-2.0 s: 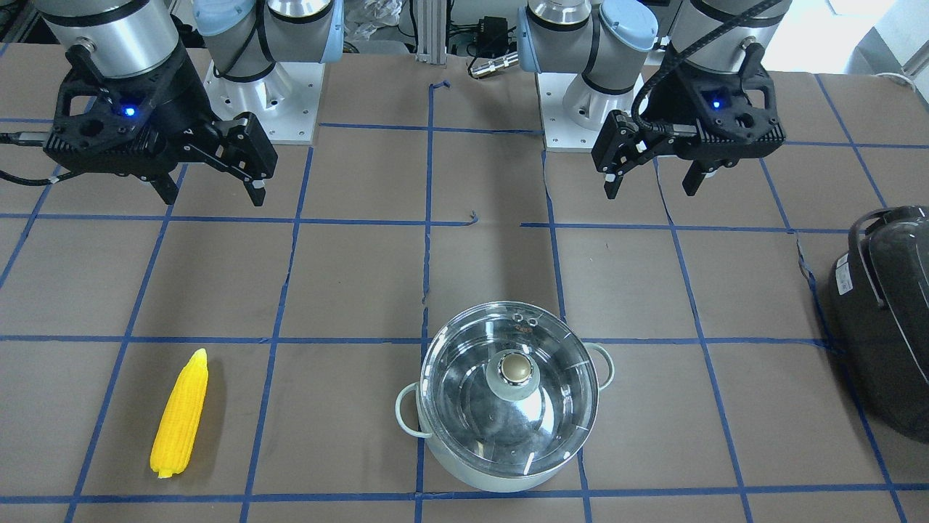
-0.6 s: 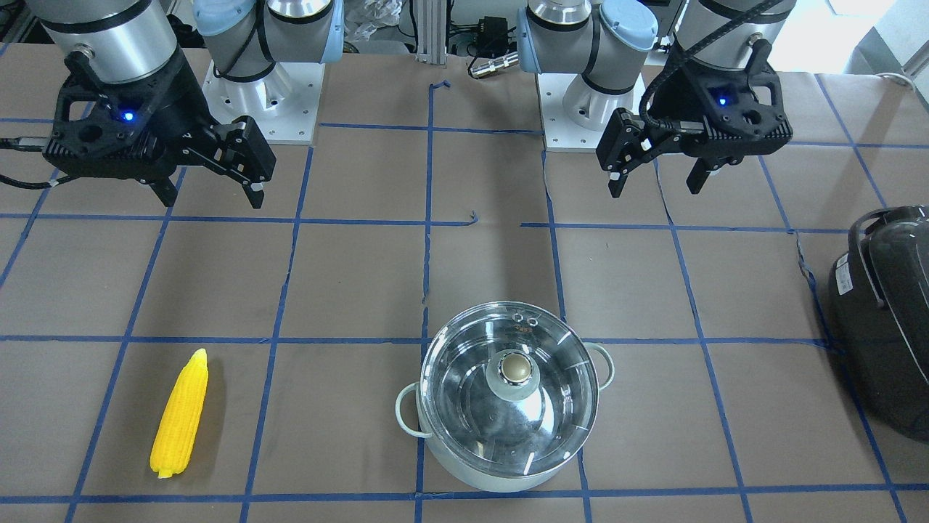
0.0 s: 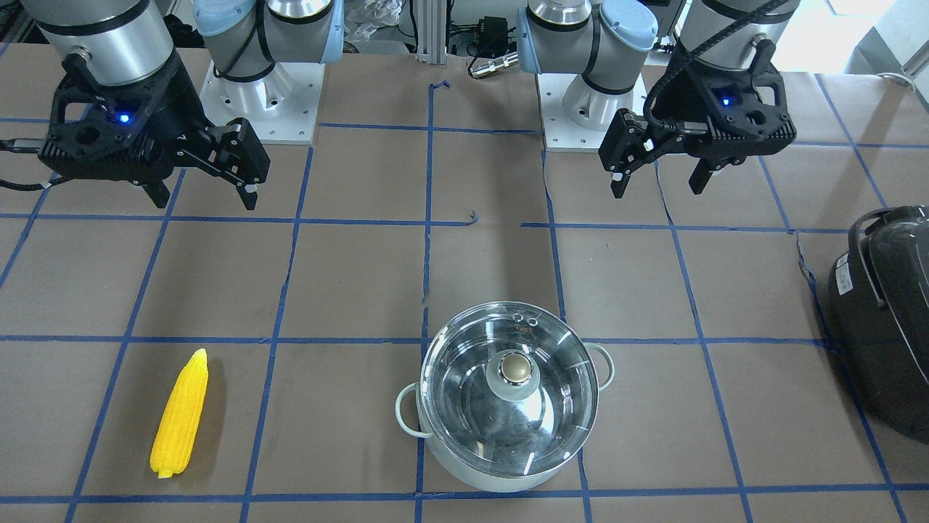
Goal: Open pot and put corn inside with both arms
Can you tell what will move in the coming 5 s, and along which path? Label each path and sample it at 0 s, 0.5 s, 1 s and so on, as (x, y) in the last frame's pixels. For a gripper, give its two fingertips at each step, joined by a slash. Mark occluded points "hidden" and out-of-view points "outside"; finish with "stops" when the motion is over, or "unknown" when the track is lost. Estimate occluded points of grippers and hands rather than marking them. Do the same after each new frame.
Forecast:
robot's left gripper: (689, 191)/(617, 195) (689, 191)/(617, 195) (689, 191)/(617, 195) (689, 191)/(617, 195) (689, 191)/(617, 195) (689, 191)/(617, 195) (689, 191)/(617, 195) (688, 191)/(616, 195) (688, 191)/(616, 195) (687, 192)/(615, 196) (687, 233)/(615, 237)
robot's right gripper: (251, 205)/(170, 203) (249, 207)/(169, 205) (238, 224)/(159, 220) (231, 236)/(151, 235) (205, 279)/(123, 282) (160, 348)/(80, 349) (159, 374)/(85, 374) (172, 407)/(105, 407) (189, 415)/(126, 414) (198, 421)/(138, 419) (206, 415)/(148, 412)

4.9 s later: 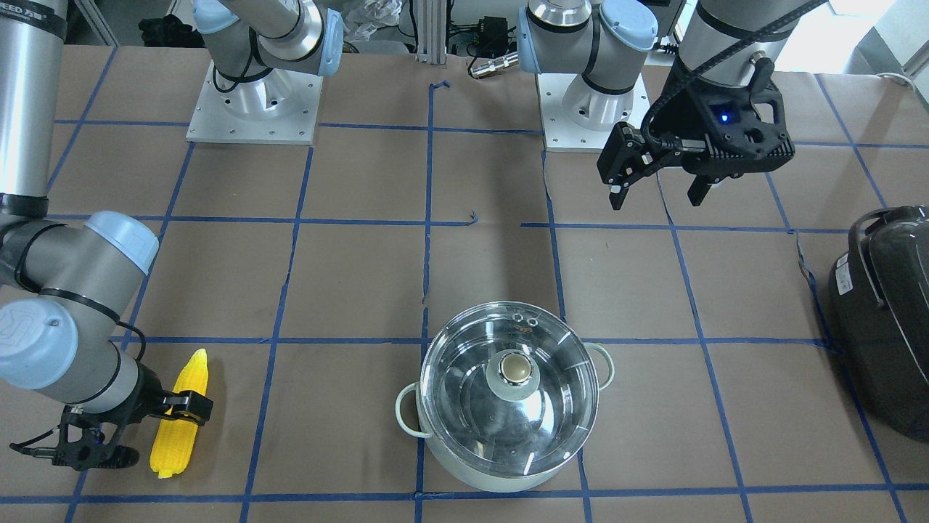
yellow corn cob: (180, 414) (177, 416) (170, 420) (169, 421) (178, 417) (217, 401) (317, 358) (398, 358) (472, 369) (507, 381) (505, 392)
glass pot lid: (509, 386) (509, 386) (509, 386) (509, 386) (510, 387) (547, 393) (666, 389) (699, 380) (707, 371) stops
robot's left gripper: (688, 224)/(616, 228) (634, 312)/(566, 317) (569, 366)/(501, 371) (550, 377)/(484, 382) (533, 379)/(493, 382) (559, 387)/(522, 390) (699, 390)/(661, 390) (749, 372)/(716, 368) (734, 362)/(705, 359) (734, 359)/(704, 356) (757, 353)/(701, 346)
robot's right gripper: (205, 415)/(148, 413) (199, 416)/(158, 414) (183, 418)/(162, 417) (183, 424)/(161, 424) (196, 415)/(172, 416) (219, 403)/(195, 404) (316, 356)/(292, 357) (453, 342)/(429, 341) (513, 359)/(490, 358) (523, 365)/(501, 364) (533, 372)/(489, 369)

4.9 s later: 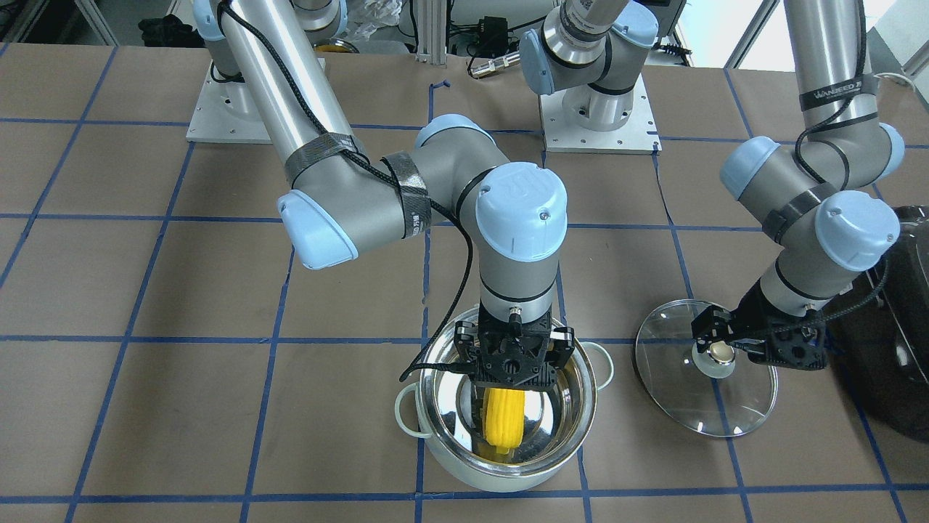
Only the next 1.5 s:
robot's left gripper: (756, 355)/(701, 348) (770, 311)/(709, 301) (775, 254)/(701, 241) (728, 205)/(651, 207)
robot's right gripper: (532, 372)/(491, 369) (544, 366)/(478, 363) (442, 336)/(367, 337) (289, 271)/(205, 279)

